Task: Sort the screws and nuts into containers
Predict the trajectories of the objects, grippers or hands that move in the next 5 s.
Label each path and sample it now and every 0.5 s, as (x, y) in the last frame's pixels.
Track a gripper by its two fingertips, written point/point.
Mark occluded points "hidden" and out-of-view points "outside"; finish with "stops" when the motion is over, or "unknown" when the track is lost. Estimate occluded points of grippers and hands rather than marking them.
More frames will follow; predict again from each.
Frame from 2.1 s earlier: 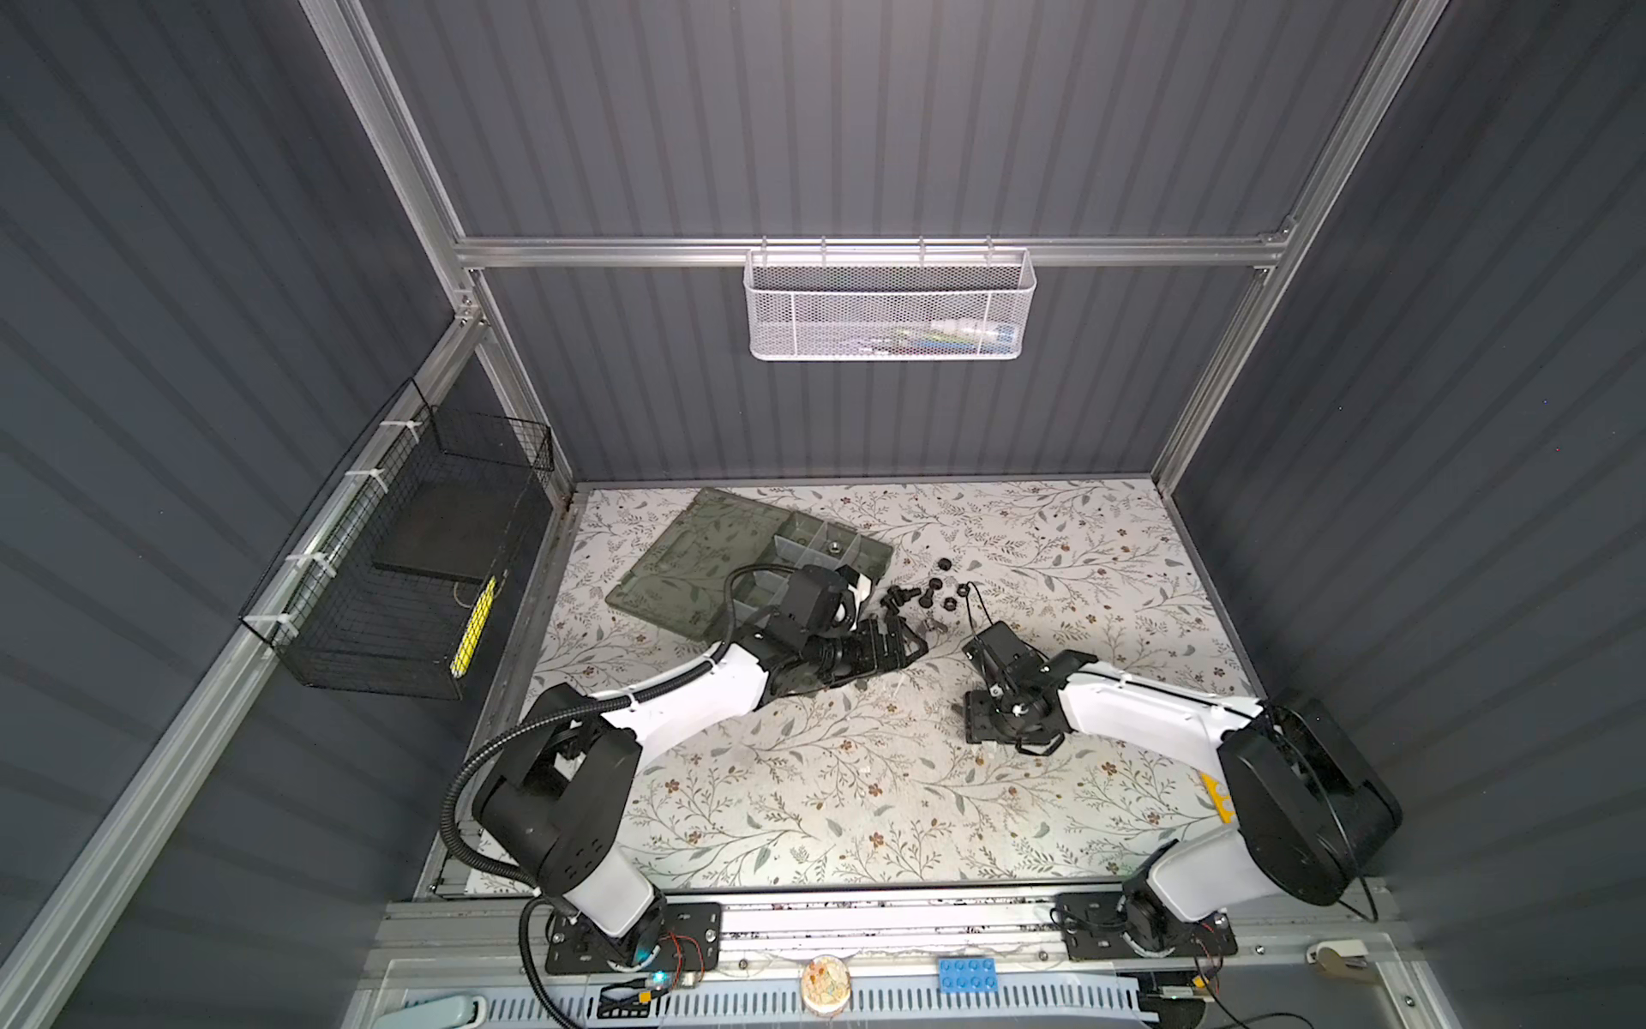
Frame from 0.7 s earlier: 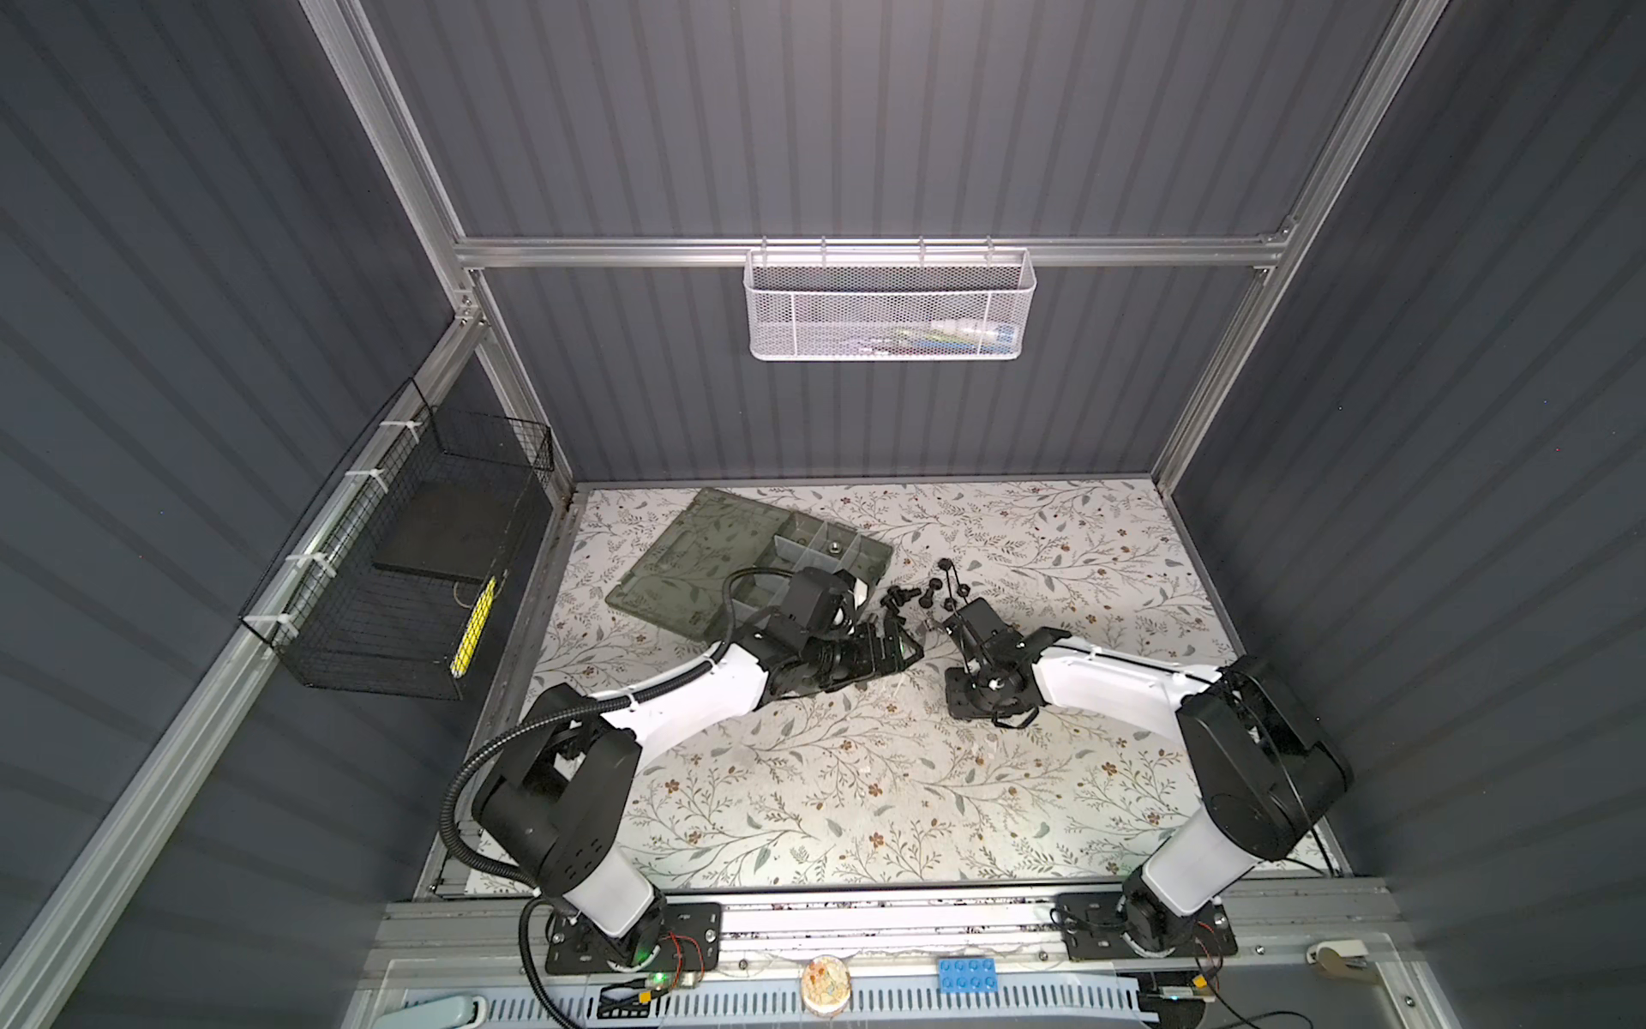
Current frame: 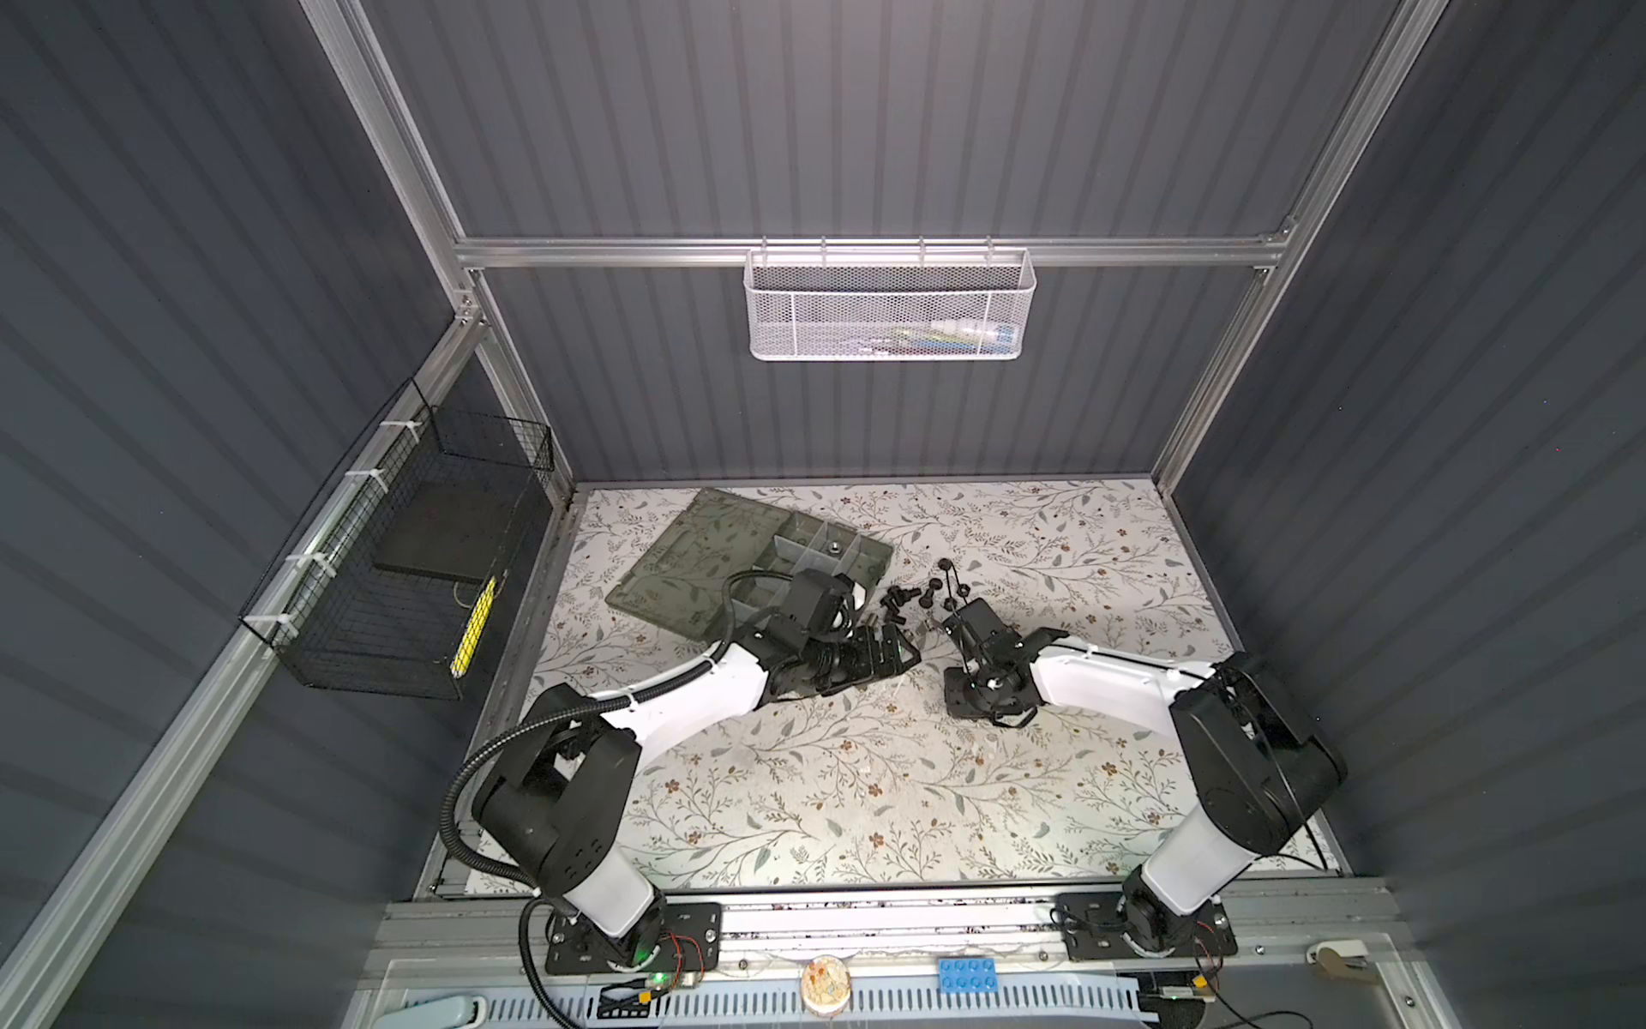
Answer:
robot's left gripper: (869, 675)/(920, 659) (842, 645)/(889, 625) (796, 619)/(839, 592) (778, 610)/(815, 579) (774, 621)/(809, 589) (772, 627)/(808, 595) (768, 643)/(805, 610) (761, 650)/(802, 618) (814, 657)/(867, 640) (860, 659)/(910, 657) (857, 674)/(891, 676)
robot's right gripper: (958, 703)/(969, 703) (930, 638)/(940, 639) (864, 576)/(872, 580) (818, 541)/(824, 546) (806, 560)/(812, 565) (803, 559)/(814, 566) (800, 553)/(817, 564) (815, 533)/(851, 553) (906, 564)/(945, 586) (958, 627)/(999, 645) (959, 647)/(999, 667)

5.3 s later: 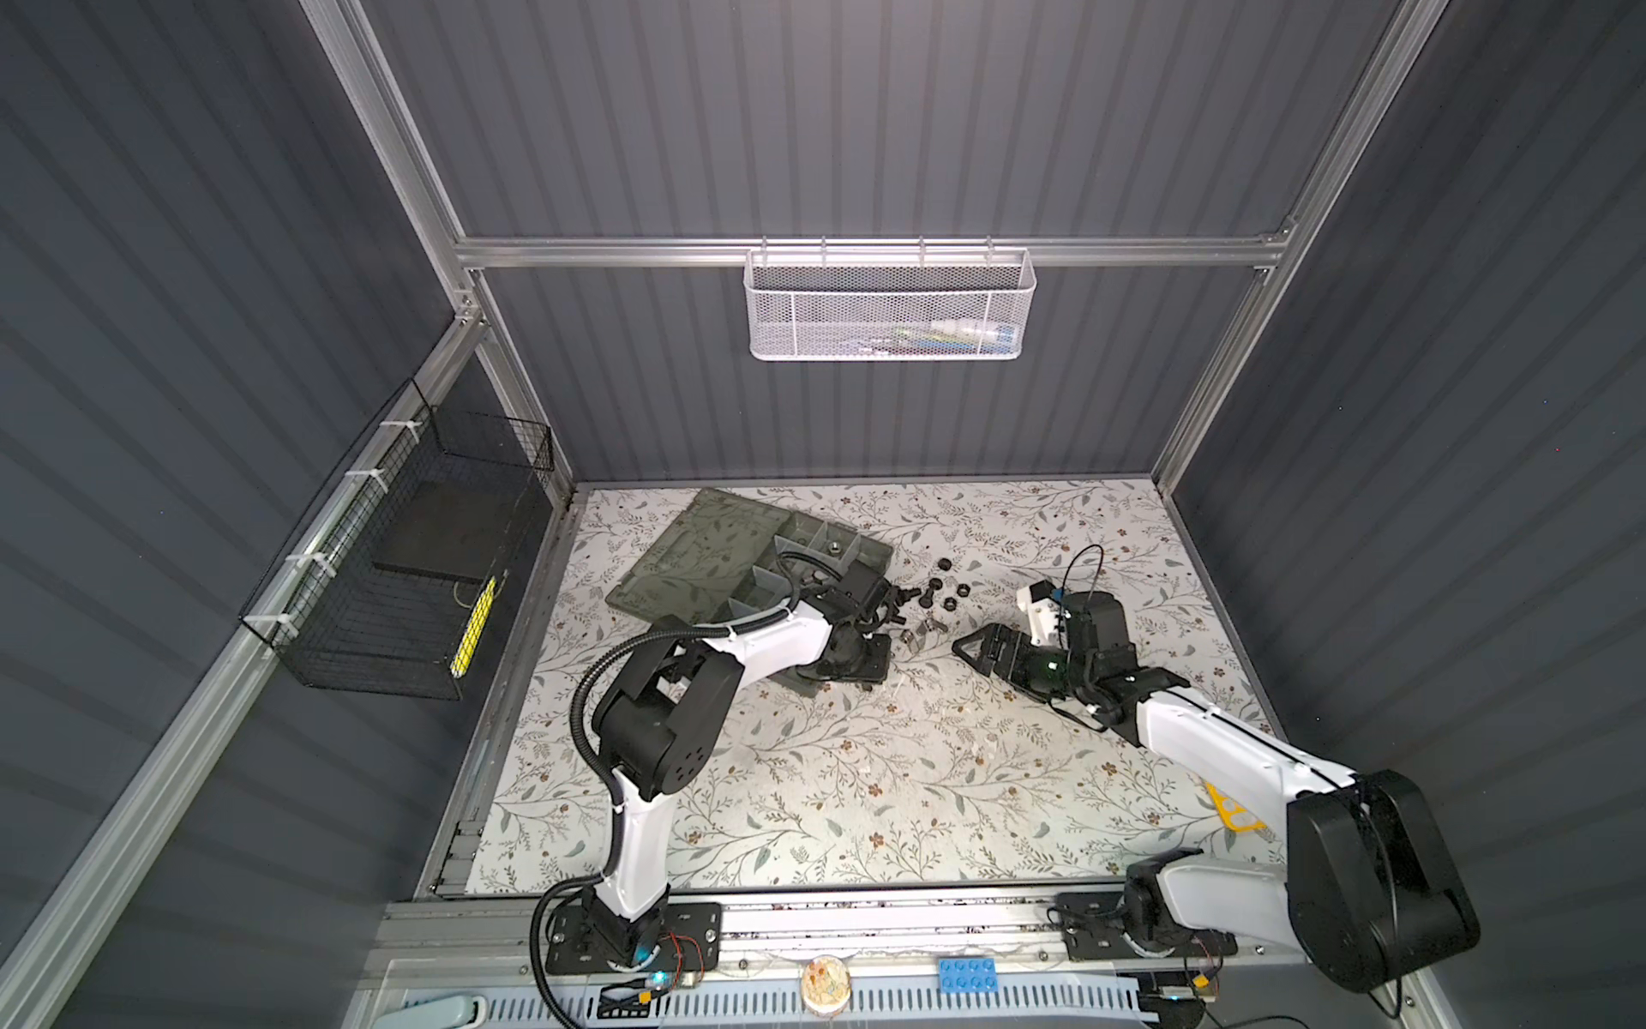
robot's left gripper: (864, 674)/(884, 676) (864, 677)/(884, 681) (867, 678)/(878, 681) (869, 679)/(879, 681) (880, 680)/(890, 682) (883, 648)/(893, 648) (850, 590)/(859, 587) (816, 563)/(824, 560) (811, 569)/(818, 565) (805, 571)/(828, 560) (804, 549)/(851, 529)
robot's right gripper: (956, 646)/(994, 668) (953, 646)/(990, 668) (951, 642)/(988, 665) (951, 643)/(986, 666) (950, 635)/(986, 657) (948, 608)/(982, 629) (909, 574)/(946, 591) (862, 567)/(901, 580) (860, 572)/(898, 589) (860, 572)/(898, 589) (881, 567)/(922, 584)

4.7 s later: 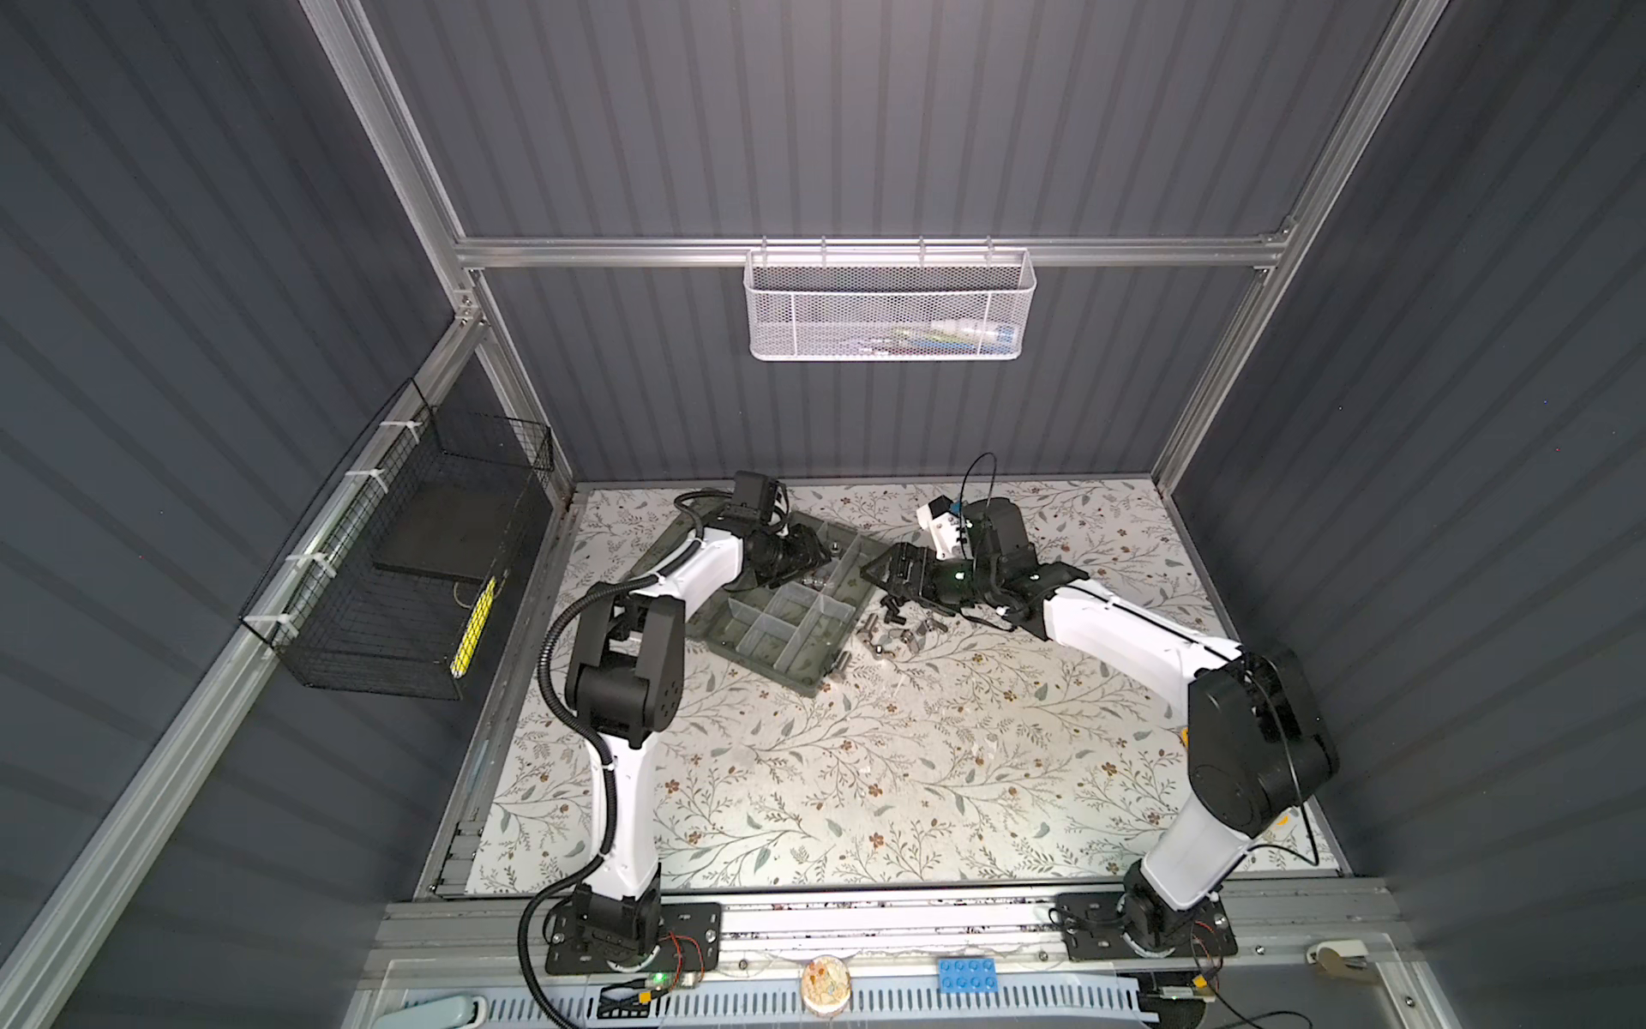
robot's left gripper: (805, 570)/(832, 557) (812, 549)/(861, 529) (812, 613)/(857, 588) (803, 645)/(845, 617) (800, 665)/(840, 634) (800, 665)/(840, 634) (800, 666)/(840, 635) (802, 664)/(841, 633) (803, 664)/(843, 633) (803, 666)/(843, 634) (803, 647)/(842, 615)
robot's right gripper: (862, 572)/(901, 589) (896, 564)/(940, 579) (909, 609)/(948, 612) (887, 658)/(917, 653) (870, 655)/(896, 650) (867, 654)/(887, 650) (874, 653)/(887, 650) (892, 650)/(902, 647) (923, 643)/(934, 641) (942, 643)/(952, 644) (918, 636)/(927, 639)

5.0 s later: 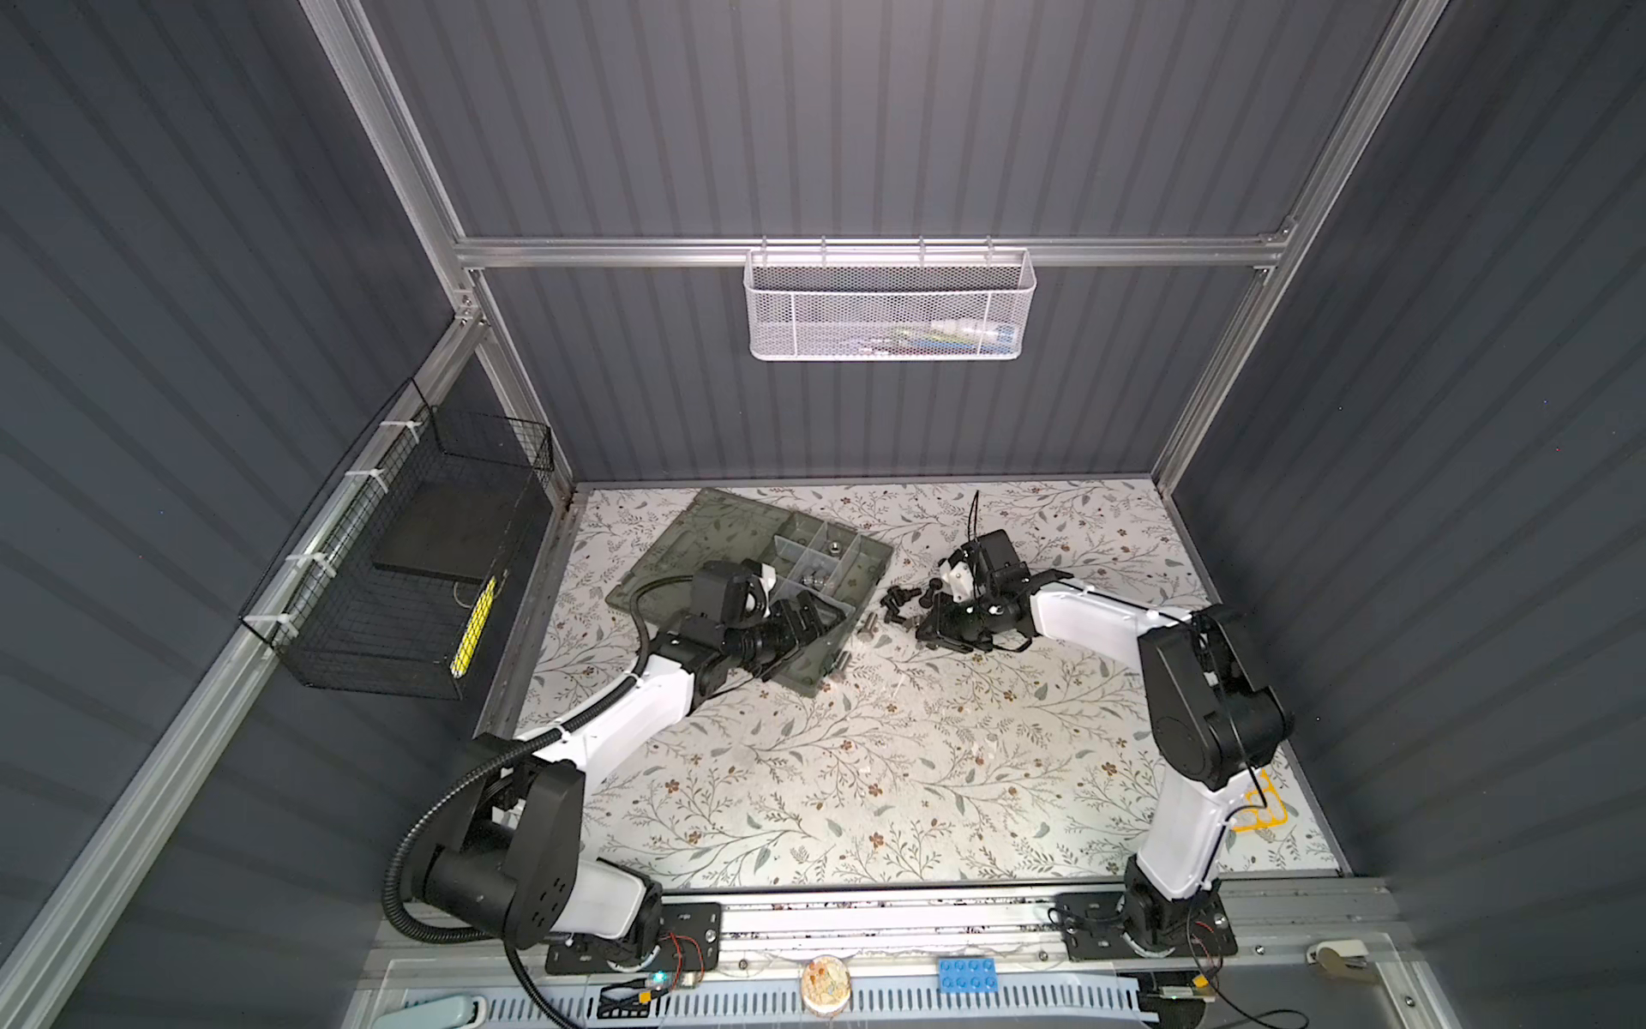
robot's left gripper: (803, 647)/(842, 615) (804, 603)/(843, 573) (799, 593)/(835, 561) (785, 599)/(816, 563) (780, 606)/(809, 569) (777, 606)/(805, 568) (777, 610)/(805, 572) (773, 612)/(803, 574) (771, 614)/(802, 575) (807, 590)/(851, 561) (870, 584)/(923, 578)
robot's right gripper: (918, 636)/(927, 639) (890, 588)/(897, 593) (856, 535)/(862, 541) (814, 538)/(819, 544) (806, 562)/(811, 568) (806, 563)/(812, 571) (805, 560)/(813, 570) (804, 546)/(816, 561) (849, 525)/(867, 546) (927, 552)/(956, 584) (995, 605)/(1018, 645)

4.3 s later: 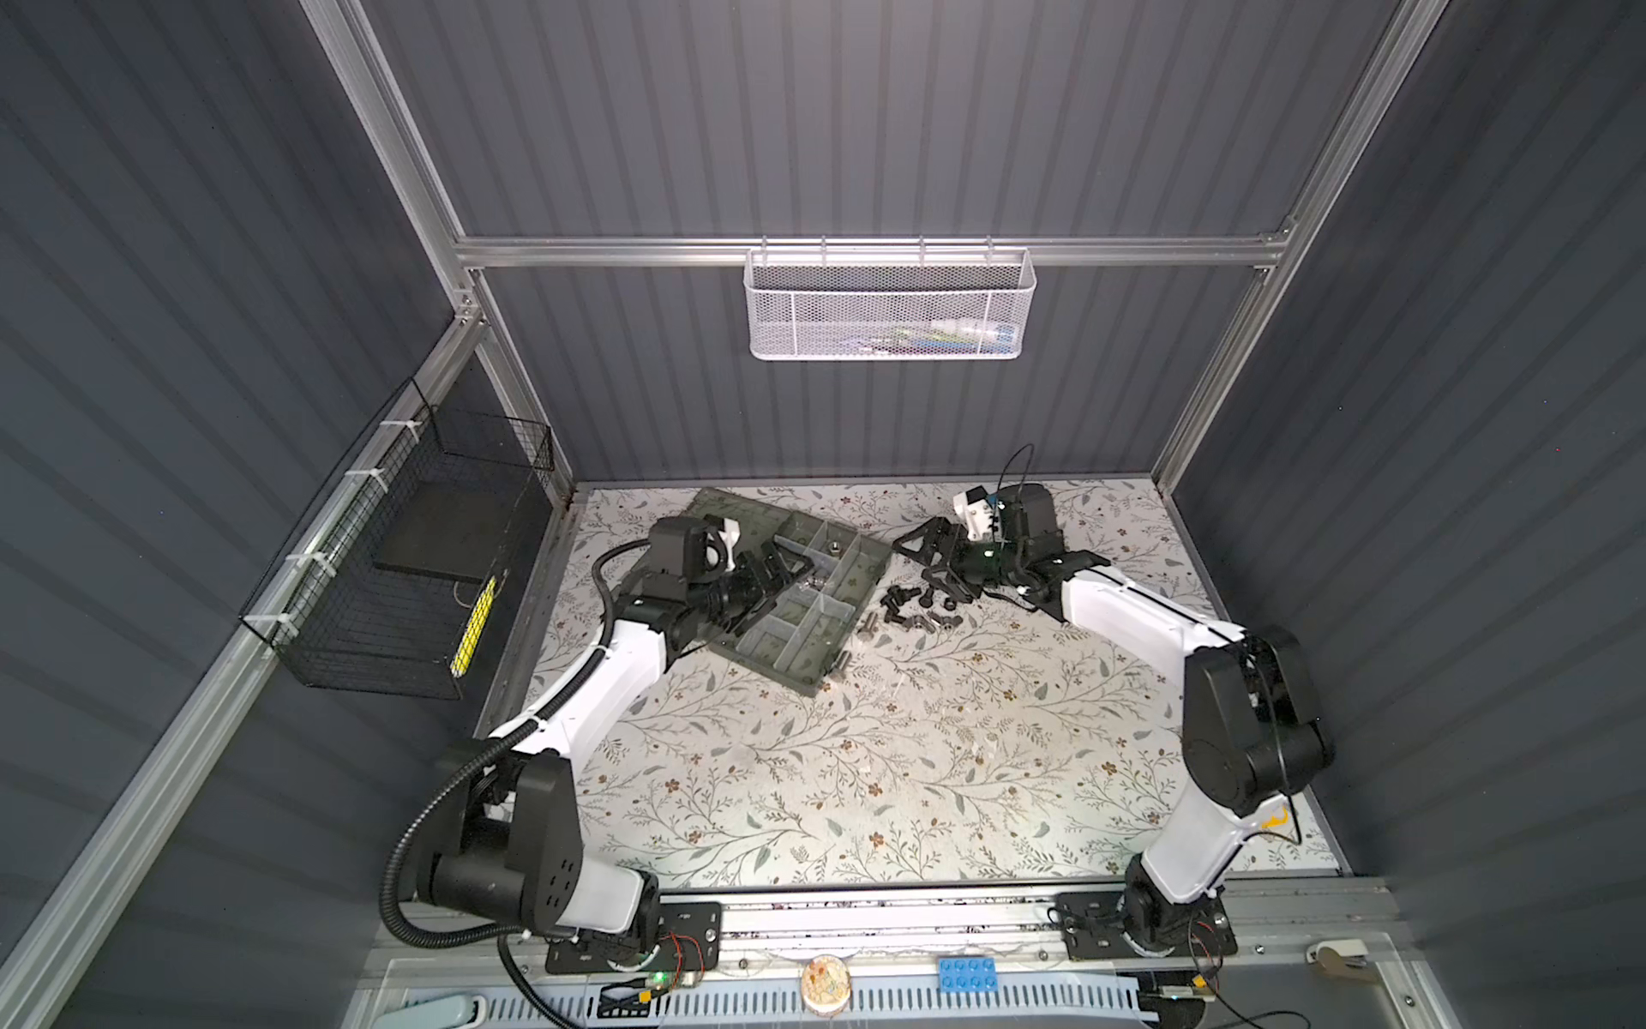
robot's left gripper: (779, 601)/(814, 565) (841, 590)/(893, 574) (896, 604)/(941, 610) (900, 613)/(931, 624) (909, 624)/(927, 634) (909, 626)/(923, 635) (916, 623)/(924, 627) (916, 630)/(925, 634) (913, 639)/(921, 643) (894, 617)/(903, 619) (858, 568)/(867, 567)
robot's right gripper: (894, 546)/(921, 574) (979, 582)/(1005, 619) (1014, 614)/(1034, 656) (1014, 619)/(1033, 663) (1014, 621)/(1033, 664) (1014, 623)/(1032, 667) (1014, 623)/(1032, 667) (1016, 624)/(1033, 666) (1012, 626)/(1030, 669) (968, 603)/(994, 641) (919, 569)/(951, 602)

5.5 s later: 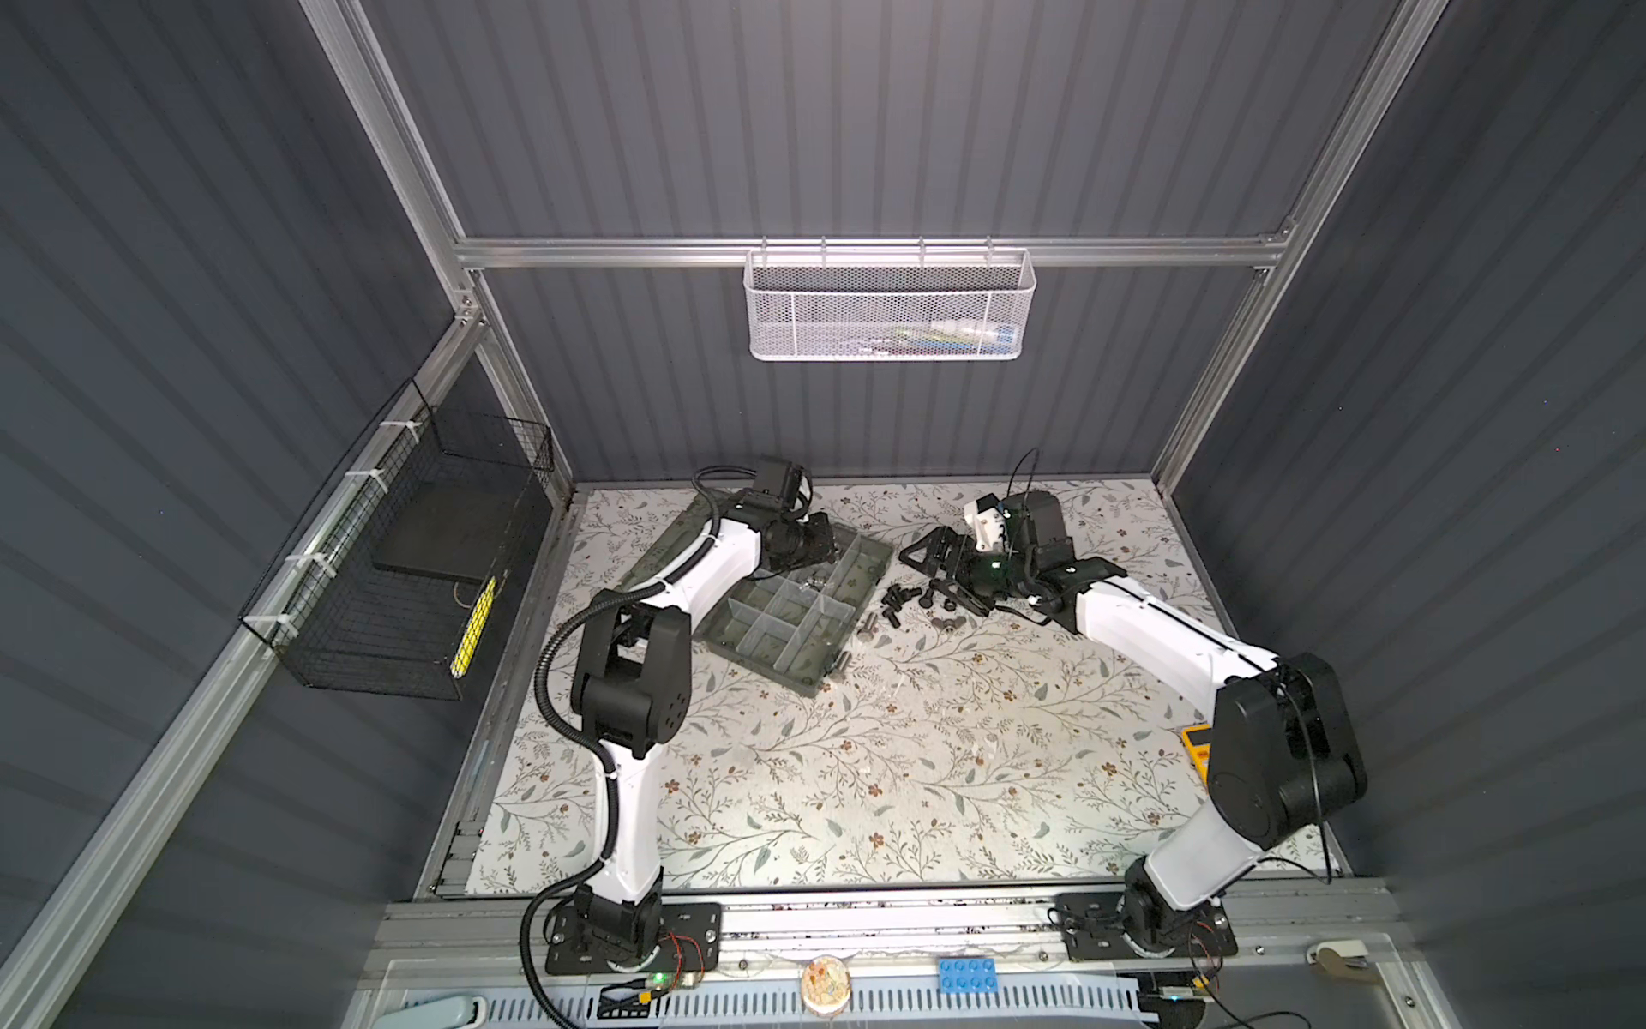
robot's left gripper: (827, 551)/(835, 548) (817, 574)/(825, 572) (806, 573)/(820, 568) (805, 574)/(833, 564) (810, 603)/(856, 583) (838, 636)/(882, 616) (842, 640)/(885, 619) stops
robot's right gripper: (901, 556)/(937, 586) (889, 562)/(927, 590) (887, 566)/(925, 594) (894, 568)/(937, 592) (930, 586)/(984, 604) (939, 604)/(988, 611) (932, 608)/(970, 609) (921, 620)/(958, 621) (915, 639)/(951, 642) (911, 605)/(948, 607) (910, 621)/(946, 621)

